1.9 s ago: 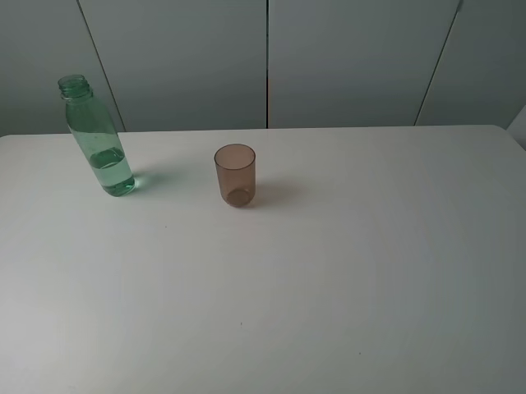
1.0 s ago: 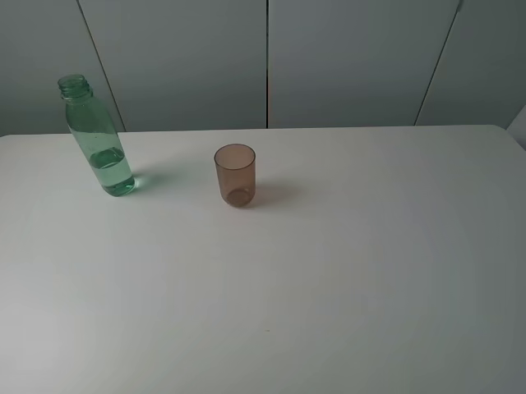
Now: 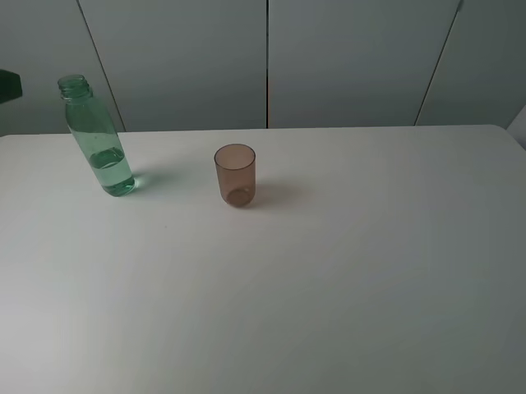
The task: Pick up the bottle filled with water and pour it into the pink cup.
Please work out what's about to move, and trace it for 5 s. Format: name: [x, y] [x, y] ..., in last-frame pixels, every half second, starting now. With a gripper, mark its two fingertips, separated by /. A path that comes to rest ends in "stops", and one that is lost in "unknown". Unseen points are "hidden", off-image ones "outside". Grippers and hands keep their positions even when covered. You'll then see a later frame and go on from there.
green plastic bottle: [97, 137] [97, 137] [97, 137] [97, 137] [97, 137] [97, 137] [96, 134] [99, 133] [105, 131] [115, 127] [139, 79]
black robot gripper: [21, 83]/[0, 77] [64, 150]/[22, 139] [88, 161]/[30, 149] [90, 172]/[33, 162] [101, 163]/[48, 154] [109, 147]/[57, 142] [121, 153]/[70, 148] [134, 144]/[83, 140] [136, 146]/[92, 140] [147, 142]/[104, 135] [173, 104]/[138, 82]

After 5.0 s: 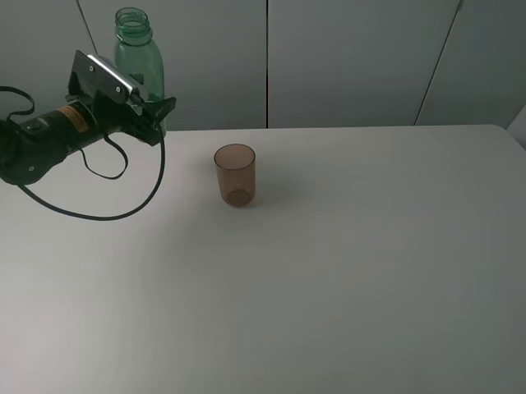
green plastic bottle: [141, 76] [161, 44] [180, 58] [194, 79] [203, 95] [211, 106] [214, 111] [215, 112] [218, 100] stops
black robot gripper: [175, 101]/[141, 78] [189, 72]/[162, 37] [201, 87]/[173, 46] [209, 105]/[189, 62] [211, 116]/[206, 75] [211, 122]/[221, 83] [210, 122]/[227, 85] [210, 122]/[230, 85] [214, 106]/[232, 73] [214, 105]/[233, 73] [213, 105]/[234, 76]

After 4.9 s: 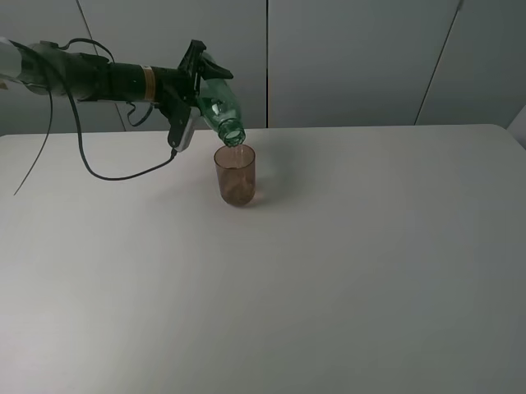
green plastic bottle: [218, 101] [219, 101] [219, 95] [219, 90] [221, 86] [222, 82] [223, 80] [224, 75] [197, 59] [148, 71] [97, 86]
black robot gripper: [213, 105]/[233, 76] [214, 104]/[234, 76] [216, 98]/[235, 71] [219, 93]/[236, 66] [223, 88]/[240, 63] [223, 83]/[243, 59] [224, 81]/[245, 59] [224, 80]/[242, 49] [208, 87]/[194, 51] [170, 95]/[144, 73] [131, 103]/[95, 97]

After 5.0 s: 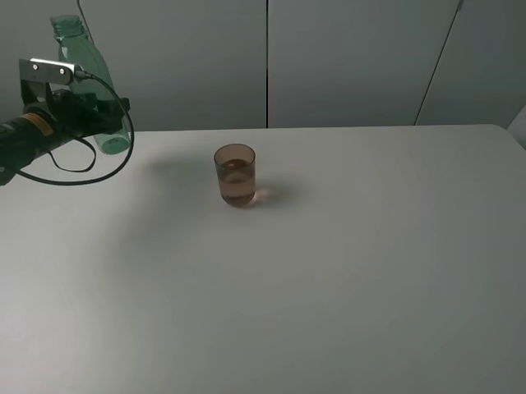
green plastic bottle: [93, 87] [108, 123] [109, 128] [104, 132] [95, 140] stops
black robot gripper: [128, 103]/[91, 98] [139, 137]/[104, 130] [141, 144]/[107, 136] [141, 158]/[104, 149] [131, 166]/[95, 156] [129, 164]/[92, 153] [130, 167]/[91, 155] [123, 173]/[85, 161] outside outside outside

